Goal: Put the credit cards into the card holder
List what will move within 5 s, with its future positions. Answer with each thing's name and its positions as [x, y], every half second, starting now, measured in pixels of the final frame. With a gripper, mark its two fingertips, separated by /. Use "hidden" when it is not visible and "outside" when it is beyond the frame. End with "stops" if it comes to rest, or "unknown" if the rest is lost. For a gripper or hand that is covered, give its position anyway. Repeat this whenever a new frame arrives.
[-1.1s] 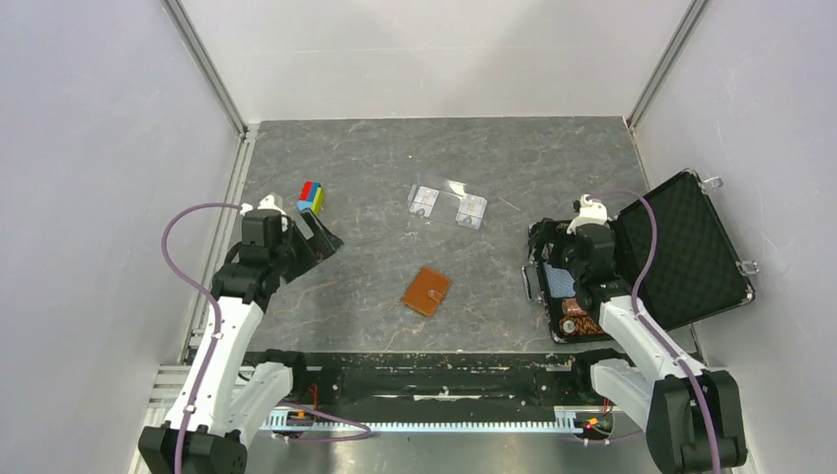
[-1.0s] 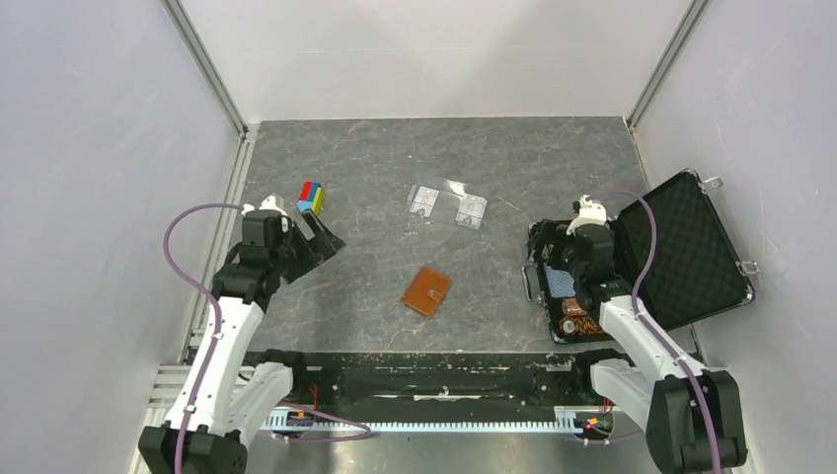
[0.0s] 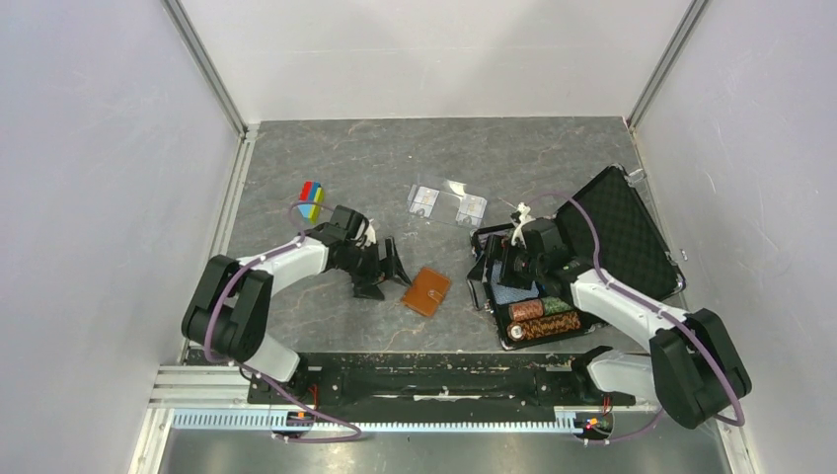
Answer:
brown leather card holder: [426, 292] [427, 292] [428, 292] [429, 293] [430, 293] [431, 293] [432, 293] [434, 293] [432, 272] [430, 241] [435, 223]
black poker chip case: [579, 261] [590, 260] [601, 259] [612, 259] [624, 258] [635, 257] [646, 257] stops
robot's left gripper: [384, 296]/[409, 284] [380, 283]/[407, 273] [377, 284]/[405, 275] [383, 283]/[411, 274] [387, 282]/[415, 274] [395, 286]/[422, 279] [407, 292]/[426, 284] [418, 302]/[432, 295] [417, 301]/[431, 292] [399, 251]/[419, 239] [415, 237]/[423, 226]
robot's right gripper: [470, 275]/[496, 280] [459, 274]/[483, 268] [454, 288]/[481, 280] [472, 270]/[501, 265] [495, 277]/[526, 273] [508, 278]/[541, 272] [468, 303]/[491, 304] [445, 298]/[457, 304] [444, 302]/[444, 302] [448, 247]/[448, 247] [447, 236]/[447, 236]

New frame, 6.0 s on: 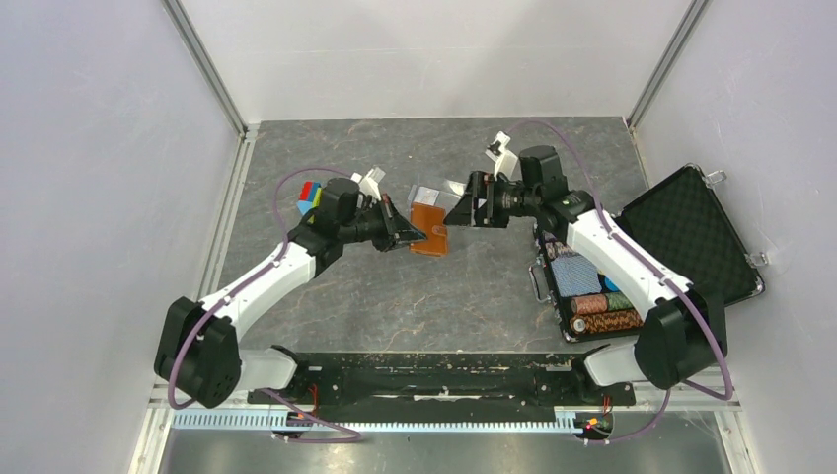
brown leather card holder: [429, 229] [429, 251] [428, 258] [428, 257] [429, 256] [430, 257] [428, 260] [425, 260] [433, 259] [418, 287] [424, 286]
robot's left gripper: [425, 237]/[425, 237] [427, 261]/[427, 261] [425, 264]/[425, 264] [425, 264]/[425, 264] [425, 264]/[425, 264] [427, 263]/[427, 263] [426, 266]/[426, 266] [402, 263]/[431, 259] [379, 240]/[409, 252] [403, 245]/[420, 273] [415, 241]/[430, 269]
robot's right gripper: [444, 222]/[464, 223] [428, 250]/[456, 243] [435, 257]/[454, 251] [469, 264]/[478, 261] [464, 257]/[483, 255] [438, 268]/[454, 267] [446, 261]/[446, 260] [441, 248]/[441, 248] [437, 247]/[437, 247] [436, 254]/[436, 254] [436, 256]/[436, 256]

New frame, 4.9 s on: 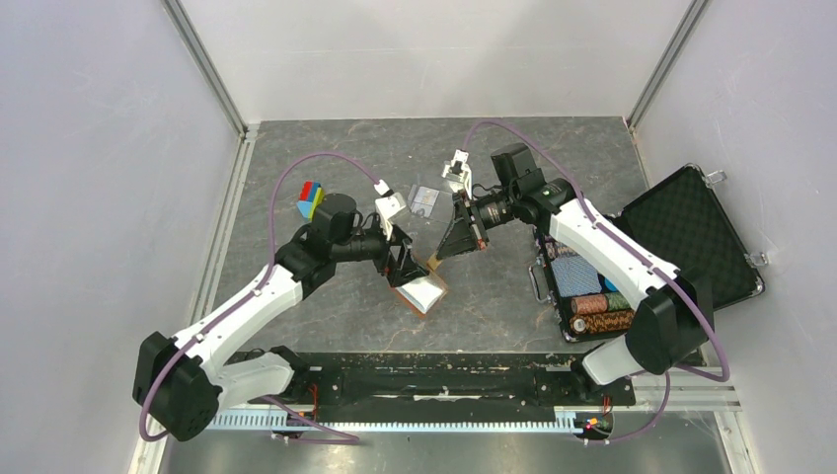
brown leather card holder: [421, 289] [430, 282] [433, 286] [437, 286] [438, 275] [445, 249] [445, 251] [445, 252] [446, 254] [444, 255] [441, 258]
robot's left gripper: [412, 242]/[428, 270] [421, 248]/[433, 271] [429, 264]/[429, 264] [433, 262]/[433, 262] [423, 238]/[437, 258] [405, 235]/[427, 238] [418, 253]/[433, 252] [419, 263]/[434, 260] [423, 253]/[437, 251] [432, 237]/[447, 236] [433, 240]/[441, 241]
robot's right gripper: [436, 255]/[436, 255] [435, 257]/[435, 257] [436, 252]/[438, 243] [447, 266]/[449, 249] [439, 252]/[439, 252] [449, 227]/[449, 227] [450, 229]/[450, 229] [450, 229]/[450, 229] [450, 231]/[450, 231] [448, 237]/[448, 237] [445, 239]/[445, 239]

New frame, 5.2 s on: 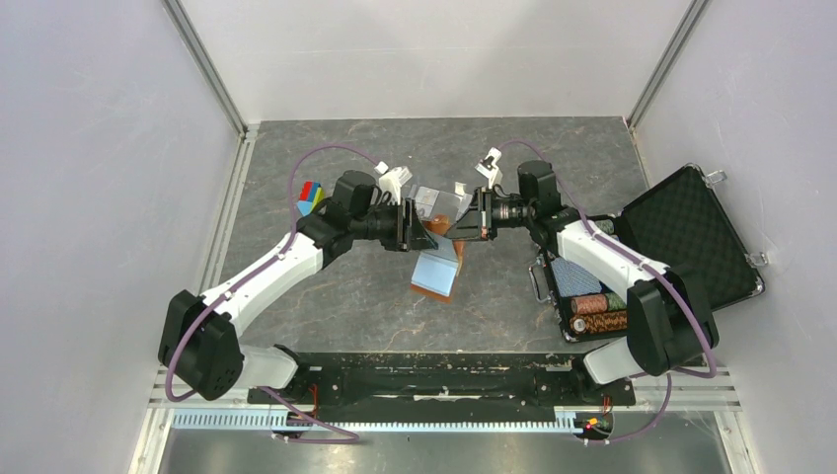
brown leather card holder: [439, 259] [439, 259] [436, 265] [431, 271] [423, 279] [425, 288] [431, 287] [455, 286] stops
robot's left gripper: [427, 244]/[437, 245] [410, 245]/[431, 247] [421, 240]/[433, 242] [427, 244]/[427, 244] [421, 253]/[421, 253] [423, 261]/[423, 261] [395, 239]/[414, 242] [391, 238]/[411, 240] [394, 248]/[413, 248] [396, 256]/[414, 256] [399, 271]/[417, 270]
robot's right gripper: [444, 237]/[444, 237] [444, 238]/[444, 238] [444, 244]/[444, 244] [443, 242]/[445, 245] [445, 247]/[456, 243] [426, 269]/[427, 268] [437, 273]/[437, 273] [467, 276]/[467, 276] [469, 272]/[483, 280] [472, 249]/[499, 253] [444, 273]/[447, 272]

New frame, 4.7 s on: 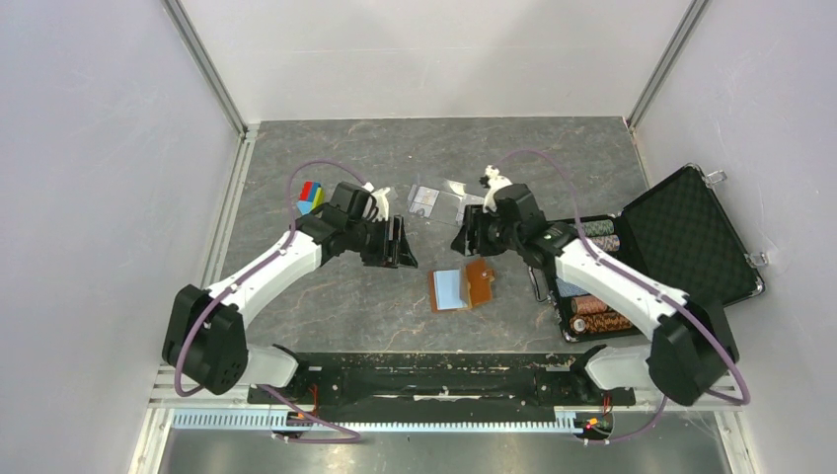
brown leather card holder: [460, 287] [460, 287] [466, 288] [476, 289] [479, 289] [471, 289] stops
robot's left gripper: [398, 265]/[416, 264] [401, 276]/[419, 275] [427, 291]/[437, 291] [453, 292]/[453, 292] [454, 290]/[454, 290] [437, 289]/[437, 289] [432, 283]/[435, 283] [434, 280]/[442, 279] [427, 280]/[439, 279] [435, 285]/[436, 285] [429, 292]/[429, 292]
robot's right gripper: [453, 246]/[468, 245] [446, 268]/[448, 267] [470, 280]/[470, 280] [489, 293]/[489, 293] [491, 293]/[491, 293] [477, 293]/[477, 293] [475, 292]/[475, 292] [471, 286]/[471, 286] [481, 278]/[481, 278] stops

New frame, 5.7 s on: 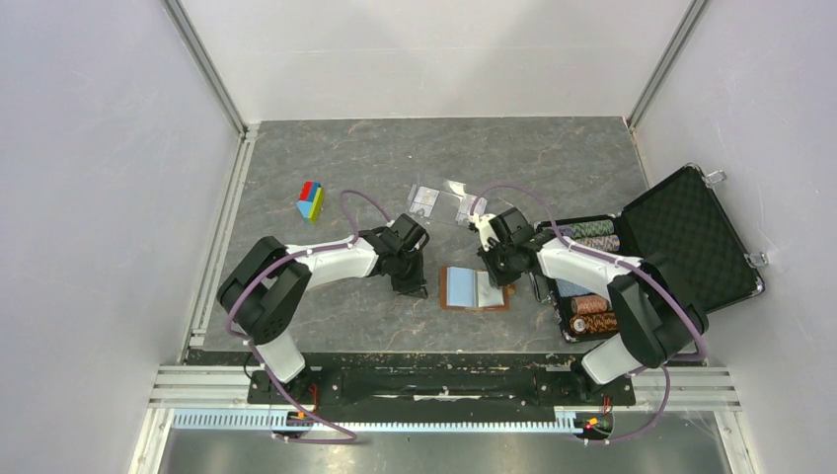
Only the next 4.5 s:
robot's left gripper: [425, 294]/[425, 294] [421, 288]/[431, 286] [440, 271]/[450, 269] [446, 276]/[452, 275] [443, 282]/[448, 282] [443, 291]/[445, 291] [443, 294]/[443, 294] [443, 294]/[443, 294] [443, 286]/[450, 285] [437, 270]/[452, 268]
robot's right gripper: [492, 283]/[492, 283] [479, 279]/[481, 278] [477, 278]/[480, 276] [468, 266]/[473, 264] [454, 278]/[461, 275] [460, 282]/[470, 276] [487, 303]/[487, 303] [486, 304]/[486, 304] [476, 282]/[476, 282] [478, 224]/[501, 221]

